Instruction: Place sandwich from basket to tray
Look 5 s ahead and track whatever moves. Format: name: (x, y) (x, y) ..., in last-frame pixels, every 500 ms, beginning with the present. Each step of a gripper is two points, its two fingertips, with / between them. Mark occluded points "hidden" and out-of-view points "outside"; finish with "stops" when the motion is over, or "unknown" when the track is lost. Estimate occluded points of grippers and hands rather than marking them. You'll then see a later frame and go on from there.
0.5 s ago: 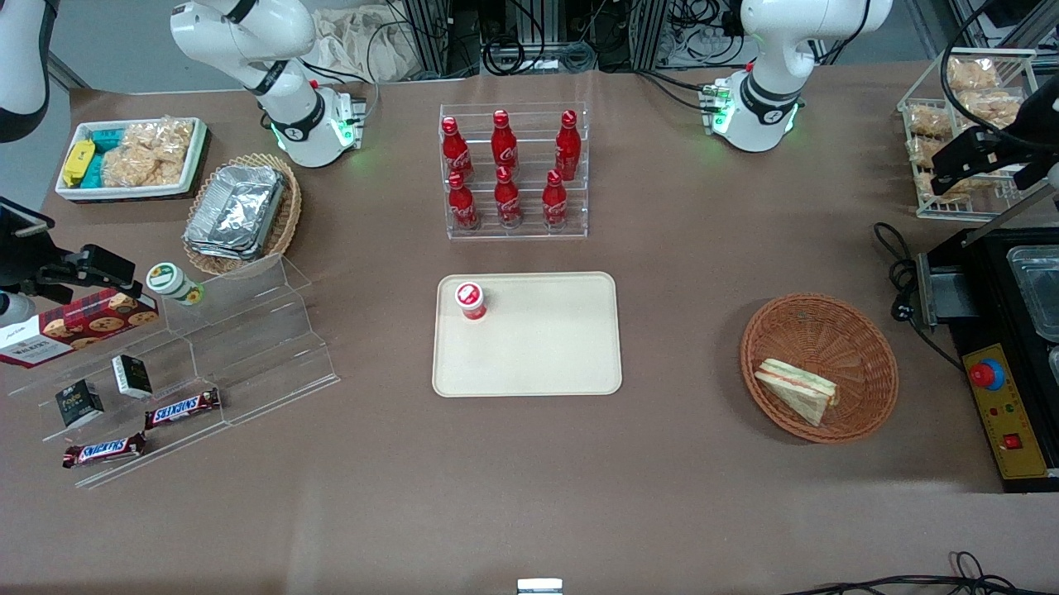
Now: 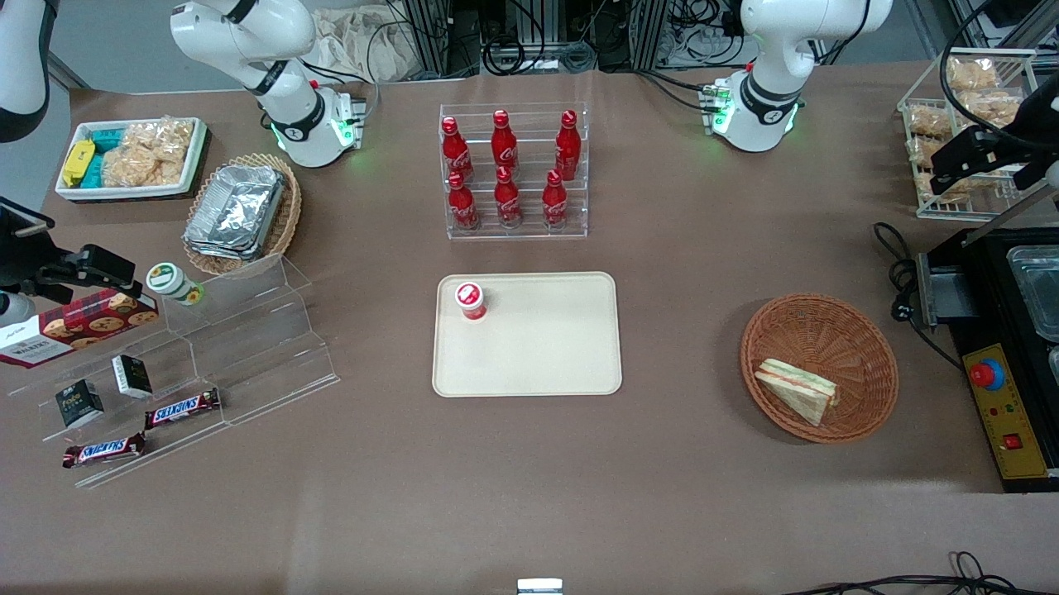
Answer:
triangular wrapped sandwich: (798, 390) (798, 390) (798, 390) (798, 390) (798, 390) (797, 390) (799, 390) (881, 334) (822, 272) (741, 210) hidden
gripper: (937, 200)/(1012, 194) (930, 241)/(994, 224) (904, 318)/(951, 296) (865, 388)/(901, 361) (831, 419)/(859, 387) (814, 424)/(840, 393) (819, 417)/(832, 403) (900, 361)/(909, 357) (922, 248)/(933, 246) (760, 181)/(771, 179) (636, 266)/(646, 264)

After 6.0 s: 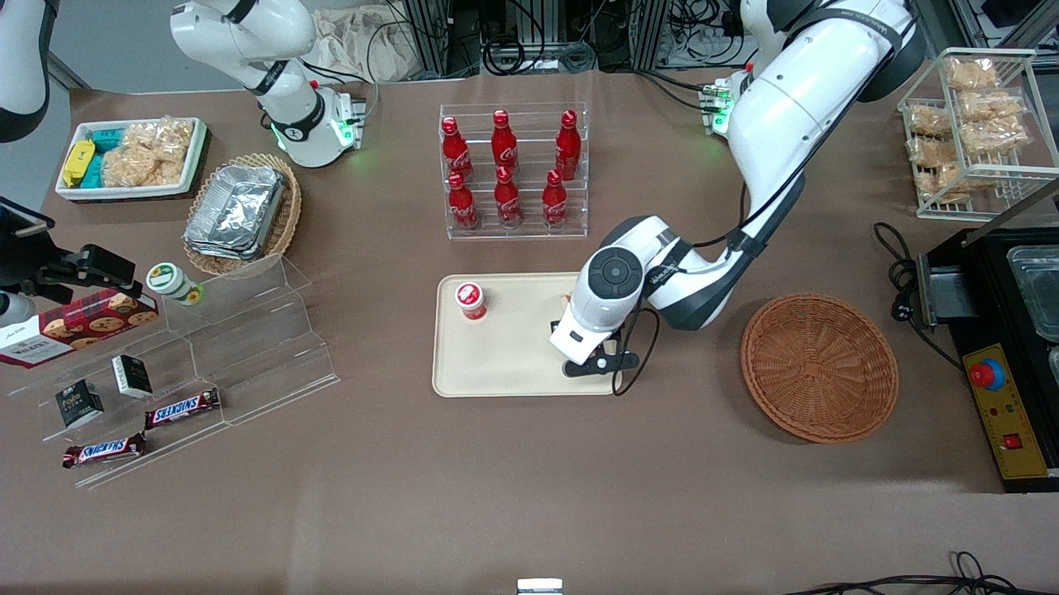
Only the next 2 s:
gripper: (579, 343)/(587, 342) (567, 356)/(596, 348) (600, 354)/(648, 330) (701, 348)/(751, 317) (815, 319)/(875, 298)

